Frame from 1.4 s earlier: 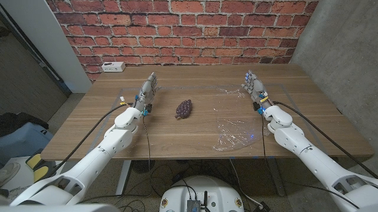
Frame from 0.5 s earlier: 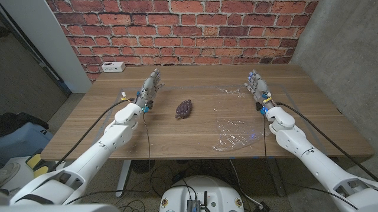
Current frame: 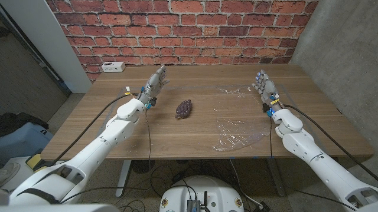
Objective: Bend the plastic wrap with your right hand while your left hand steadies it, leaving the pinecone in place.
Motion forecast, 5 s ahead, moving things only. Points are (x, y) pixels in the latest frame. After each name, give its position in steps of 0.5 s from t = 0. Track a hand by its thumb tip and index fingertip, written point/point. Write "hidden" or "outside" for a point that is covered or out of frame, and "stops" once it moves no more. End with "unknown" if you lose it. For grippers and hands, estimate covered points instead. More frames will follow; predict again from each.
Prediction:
left robot hand: (168, 81)/(164, 66) (177, 80)/(175, 66) (185, 79)/(185, 66) (193, 78)/(196, 66) (196, 80)/(201, 72) (201, 79)/(204, 77) (206, 83)/(206, 72) (209, 88)/(209, 76) (213, 95)/(214, 80) (216, 102)/(219, 88) (219, 108)/(225, 93)
right robot hand: (253, 84)/(258, 73) (257, 85)/(262, 73) (261, 85)/(266, 74) (265, 87)/(270, 75) (268, 91)/(272, 79) (271, 94)/(275, 83) (273, 99)/(275, 88) (277, 103)/(277, 92) (277, 103)/(281, 96) (276, 108)/(283, 100) (276, 113)/(283, 105)

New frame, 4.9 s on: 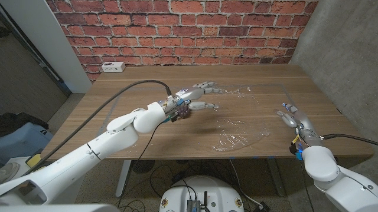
left robot hand: (219, 107)/(224, 92) (220, 113)/(226, 99) (222, 119)/(227, 106) (223, 125)/(228, 112) (221, 130)/(226, 118) (218, 135)/(225, 123) (216, 139)/(223, 128) (214, 143)/(221, 132) (212, 146)/(220, 137) (211, 148)/(220, 141) (211, 148)/(220, 142)
right robot hand: (276, 112)/(283, 104) (277, 116)/(283, 108) (277, 120)/(282, 111) (277, 124)/(281, 115) (275, 125)/(280, 116) (273, 127)/(278, 118) (271, 128)/(276, 120) (268, 128)/(273, 120) stops

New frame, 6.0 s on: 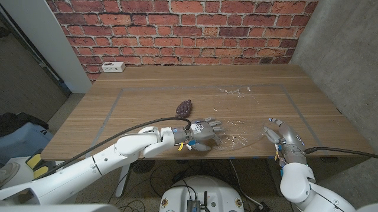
left robot hand: (210, 148)/(219, 144) (214, 145)/(218, 141) (216, 140)/(217, 138) (216, 136)/(217, 133) (216, 134)/(218, 131) (217, 132)/(218, 129) (216, 130)/(217, 127) (215, 129)/(216, 126) (214, 127)/(215, 125) (214, 123)/(214, 121) (212, 118)/(212, 116)
right robot hand: (264, 128)/(269, 119) (264, 128)/(269, 119) (266, 130)/(270, 119) (267, 133)/(270, 120) (267, 134)/(268, 122) (266, 135)/(266, 124) (265, 135)/(265, 128) (264, 135)/(264, 131) (263, 134)/(263, 130) (266, 131)/(266, 128) (274, 131)/(273, 127)

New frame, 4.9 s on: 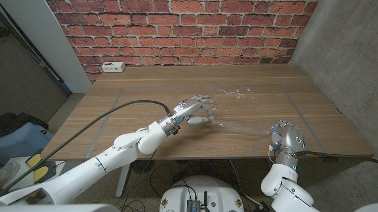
clear plastic wrap: (238, 113) (237, 112) (237, 112) (237, 112) (237, 110) (236, 110) (236, 110) (236, 109) (236, 109) (236, 107) (236, 105)
left robot hand: (213, 119)/(213, 117) (211, 114)/(211, 111) (213, 114)/(213, 112) (214, 108)/(214, 106) (213, 103)/(213, 101) (213, 100)/(213, 98) (213, 99)/(213, 97) (213, 99)/(213, 96) (213, 100)/(213, 97) (212, 100)/(212, 97) (209, 98)/(210, 96)
right robot hand: (273, 132)/(273, 127) (276, 130)/(275, 125) (277, 135)/(276, 125) (275, 144)/(278, 131) (269, 145)/(273, 131) (258, 142)/(263, 127) (250, 140)/(259, 123) (245, 138)/(257, 121) (250, 134)/(255, 125) (255, 128)/(256, 125) (261, 121)/(262, 117)

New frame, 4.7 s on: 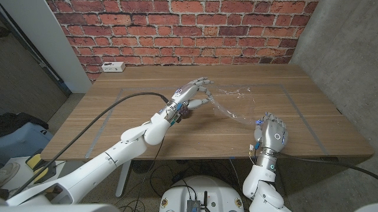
clear plastic wrap: (236, 106) (236, 104) (236, 102) (235, 99) (234, 97) (234, 95) (233, 94) (233, 93) stops
left robot hand: (211, 99)/(211, 97) (209, 98)/(209, 95) (208, 94)/(209, 92) (206, 88)/(206, 86) (206, 83)/(207, 81) (206, 79)/(207, 78) (205, 78)/(207, 76) stops
right robot hand: (258, 125)/(258, 121) (263, 118)/(264, 114) (263, 109)/(264, 105) (262, 98)/(263, 95) (261, 91)/(262, 88) (259, 85)/(260, 82) (258, 83)/(258, 80) (256, 81)/(256, 78) (254, 80)/(255, 77) (252, 80)/(252, 77) (250, 81)/(250, 77)

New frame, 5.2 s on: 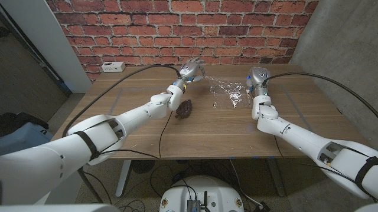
left robot hand: (203, 77)/(204, 75) (203, 78)/(206, 75) (201, 81)/(204, 70) (202, 83)/(203, 69) (203, 83)/(205, 69) (206, 84)/(208, 72) (209, 87)/(212, 75) (214, 90)/(217, 79) (217, 92)/(219, 83) (218, 94)/(220, 86) (219, 97)/(222, 89)
right robot hand: (249, 81)/(249, 77) (248, 81)/(249, 78) (247, 83)/(247, 79) (246, 84)/(247, 77) (249, 85)/(253, 72) (253, 84)/(257, 73) (252, 85)/(256, 75) (248, 88)/(253, 78) (248, 92)/(252, 82) (246, 97)/(251, 87) (245, 103)/(251, 93)

